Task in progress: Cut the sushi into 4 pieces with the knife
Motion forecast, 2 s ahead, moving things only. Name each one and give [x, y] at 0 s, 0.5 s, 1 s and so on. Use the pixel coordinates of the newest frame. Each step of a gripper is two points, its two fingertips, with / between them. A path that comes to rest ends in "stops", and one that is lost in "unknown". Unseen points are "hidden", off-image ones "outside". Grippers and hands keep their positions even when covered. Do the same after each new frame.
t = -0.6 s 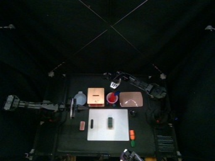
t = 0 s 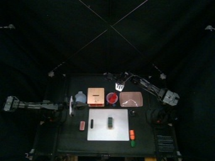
red plastic knife: [114, 97] [111, 105] [110, 107] [110, 109] [111, 110]
robot's left gripper: [85, 102]/[85, 102] [85, 97]/[85, 97] [90, 103]/[90, 106] [97, 104]/[97, 113] [101, 105]/[101, 112]
robot's right gripper: [116, 94]/[116, 94] [116, 104]/[116, 104] [118, 108]/[118, 108] [119, 111]/[119, 110] [119, 112]/[119, 111]

